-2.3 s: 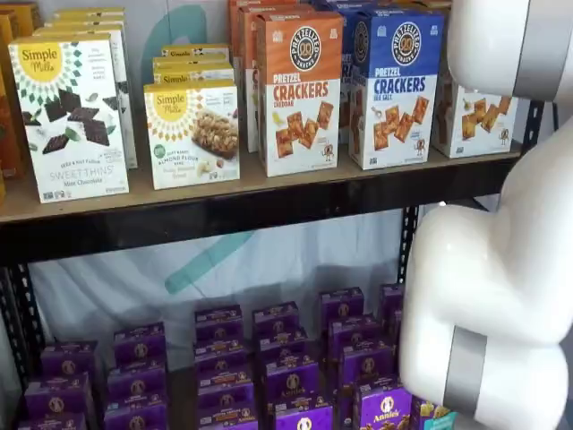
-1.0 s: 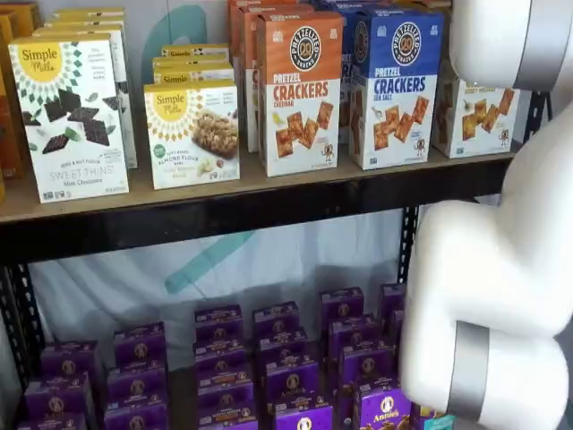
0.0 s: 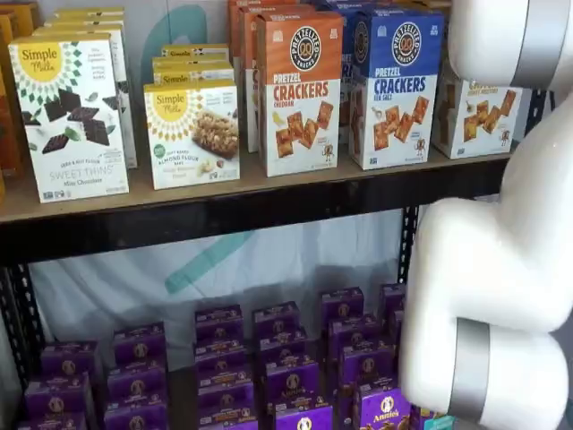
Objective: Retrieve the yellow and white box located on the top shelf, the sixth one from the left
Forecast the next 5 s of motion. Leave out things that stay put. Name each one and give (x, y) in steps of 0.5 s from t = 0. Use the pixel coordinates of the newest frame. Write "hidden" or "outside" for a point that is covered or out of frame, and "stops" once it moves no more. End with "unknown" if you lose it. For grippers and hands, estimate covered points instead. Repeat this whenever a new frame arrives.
yellow and white pretzel cracker box: (480, 82) (480, 82) (479, 82) (478, 82) (478, 82) (481, 84) (483, 85) (486, 87) (489, 93) (490, 107) (482, 128)

